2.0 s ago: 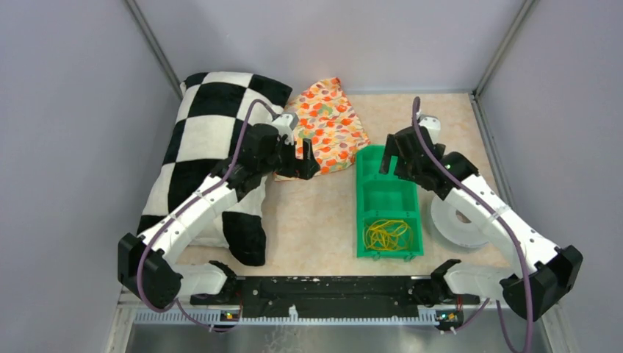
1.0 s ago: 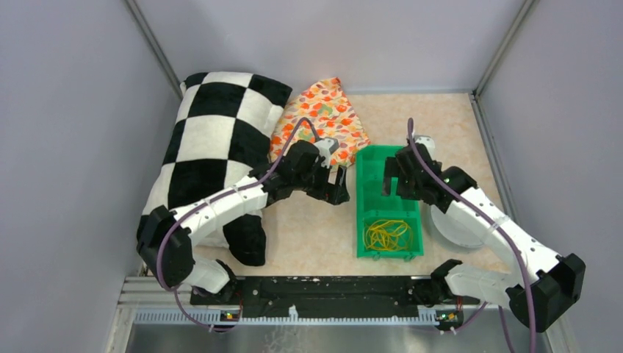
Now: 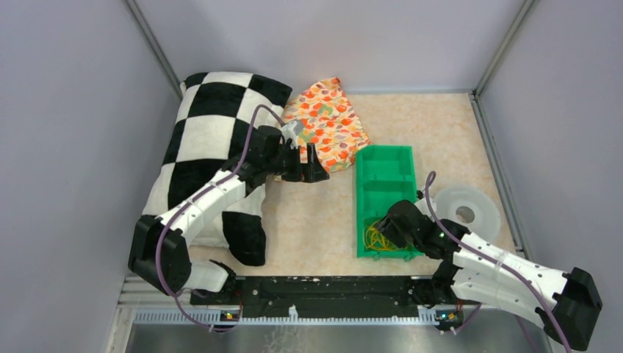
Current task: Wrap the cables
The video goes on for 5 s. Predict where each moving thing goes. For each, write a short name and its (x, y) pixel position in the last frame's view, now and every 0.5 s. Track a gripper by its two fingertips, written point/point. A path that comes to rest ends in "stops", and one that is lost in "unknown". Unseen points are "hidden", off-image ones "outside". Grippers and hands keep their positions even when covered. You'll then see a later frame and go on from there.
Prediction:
yellow cable: (387, 235) (387, 235) (388, 213) (391, 210) (394, 205) (394, 204) (393, 208) (391, 217) (391, 212) stops
robot's left gripper: (308, 175)/(328, 176) (310, 176)/(330, 177) (311, 177)/(330, 178) (320, 177)/(339, 182) (362, 192)/(373, 206) (384, 199)/(395, 211) (398, 201)/(398, 201) (384, 200)/(384, 200) (384, 181)/(384, 181) stops
robot's right gripper: (376, 225)/(383, 231) (380, 223)/(380, 224) (391, 191)/(391, 191) (402, 180)/(403, 180) (408, 168)/(408, 169) (407, 164)/(407, 164) (406, 171)/(406, 172) (406, 178)/(432, 190) (391, 200)/(416, 206) (372, 205)/(393, 209) (388, 204)/(412, 214)

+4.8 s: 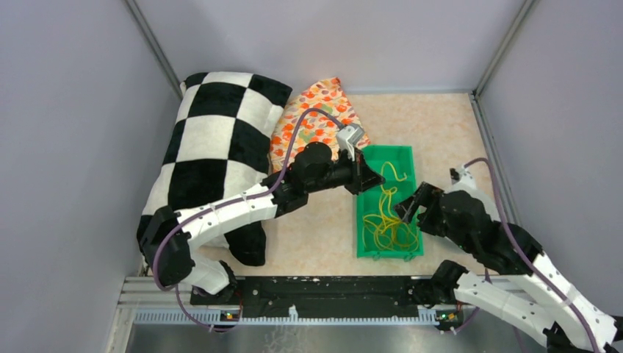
yellow cable: (390, 209) (390, 209) (387, 199) (377, 174) (372, 166) (376, 169) (376, 169) (376, 170) (376, 170) (376, 169) (375, 165)
robot's left gripper: (384, 179)/(384, 179) (384, 180)/(384, 180) (374, 161)/(374, 161) (346, 105)/(346, 105) (350, 91)/(350, 91) (352, 97)/(352, 97) (347, 100)/(347, 100) (341, 96)/(341, 96) (342, 103)/(342, 103) (340, 103)/(340, 103) (336, 96)/(336, 96)
robot's right gripper: (395, 205)/(417, 214) (376, 206)/(394, 211) (402, 211)/(402, 211) (402, 234)/(402, 234) (402, 233)/(403, 234) (393, 213)/(415, 222) (367, 218)/(389, 222) (353, 235)/(374, 236) (365, 238)/(365, 238) (385, 210)/(385, 210) (416, 209)/(416, 209)

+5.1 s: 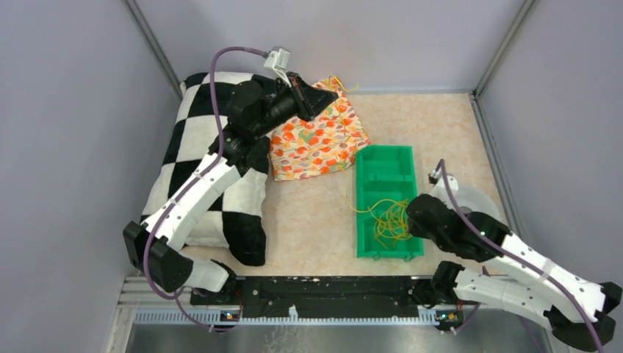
yellow cable: (374, 164) (376, 165) (379, 173) (382, 186) (384, 193) (384, 199) stops
translucent grey spool: (465, 215) (465, 215) (465, 215) (465, 215) (465, 215) (465, 215) (465, 215) (465, 215) (465, 215) (469, 217) (478, 224)
robot's left gripper: (336, 94)/(336, 94) (344, 90)/(344, 90) (367, 111)/(367, 111) (388, 137)/(388, 137) (386, 149)/(386, 149) (372, 161)/(372, 161) (372, 165)/(372, 165) (371, 167)/(371, 167) stops
robot's right gripper: (410, 218)/(410, 218) (387, 216)/(412, 223) (398, 181)/(423, 189) (447, 167)/(472, 183) (415, 173)/(447, 185) (415, 168)/(441, 185) (444, 192)/(469, 208) (441, 191)/(469, 200) (439, 187)/(465, 194) (447, 193)/(472, 198) (459, 199)/(468, 201)

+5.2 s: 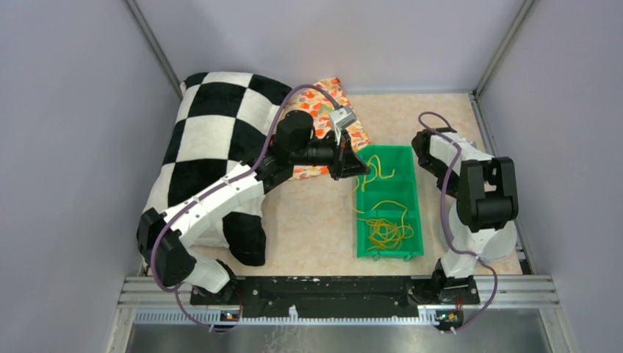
translucent grey spool: (482, 226) (472, 214) (451, 190) (440, 174) (449, 169) (437, 163) (356, 171) (328, 184) (328, 187) (325, 188) (323, 188)
robot's left gripper: (370, 171)/(370, 171) (368, 170)/(368, 170) (383, 174)/(383, 174) (397, 208)/(397, 208) (405, 203)/(410, 211) (394, 169)/(403, 183) (284, 119)/(311, 128) (277, 170)/(303, 173) (293, 179)/(318, 182) (308, 183)/(310, 184) (307, 182)/(307, 182)
robot's right gripper: (465, 200)/(468, 200) (471, 182)/(472, 182) (456, 157)/(457, 157) (468, 163)/(469, 164) (473, 170)/(474, 170) (481, 139)/(481, 139) (362, 143)/(363, 143) (341, 165)/(342, 165) (337, 169)/(338, 169) (334, 169)/(338, 171) (379, 161)/(402, 169)

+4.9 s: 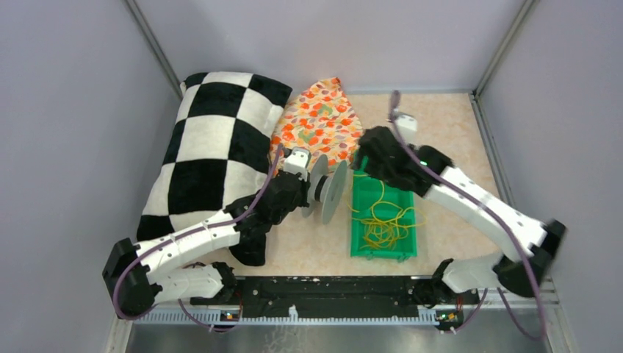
yellow cable: (386, 214) (386, 214) (386, 214) (381, 212) (380, 207) (384, 190) (399, 175) (399, 179) (379, 201) stops
robot's left gripper: (308, 183)/(308, 183) (301, 176)/(301, 176) (307, 181)/(307, 181) (309, 181)/(309, 181) (310, 181)/(310, 181) (313, 179)/(313, 179) (311, 174)/(311, 174) (316, 172)/(316, 172) (320, 174)/(320, 174) (325, 179)/(325, 179) (319, 175)/(324, 180)
robot's right gripper: (359, 160)/(384, 167) (402, 198)/(424, 206) (399, 212)/(403, 216) (398, 179)/(398, 180) (386, 173)/(387, 173) (388, 159)/(388, 159) (439, 122)/(439, 122) (408, 146)/(408, 146) (377, 178)/(377, 178) (358, 173)/(359, 173) (352, 167)/(352, 167)

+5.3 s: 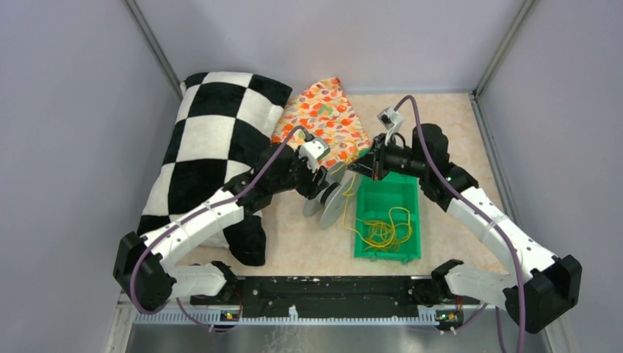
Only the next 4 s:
yellow cable: (377, 198) (371, 203) (370, 206) (369, 207) (368, 208) (367, 208) (366, 209) (361, 211) (344, 189)
translucent grey spool: (332, 194) (326, 199) (324, 204) (321, 207) (317, 210) (313, 213) (312, 216) (306, 213) (289, 161)
robot's left gripper: (317, 172)/(328, 185) (314, 169)/(329, 184) (312, 175)/(326, 188) (314, 182)/(321, 188) (310, 184)/(320, 192) (310, 188)/(318, 194) (314, 191)/(314, 191) (307, 186)/(307, 186) (277, 136)/(277, 136)
robot's right gripper: (348, 165)/(348, 165) (334, 175)/(334, 175) (328, 171)/(328, 171) (327, 176)/(327, 176) (327, 179)/(327, 179) (324, 179)/(324, 179) (322, 181)/(322, 181) (320, 182)/(326, 182) (339, 163)/(355, 156)

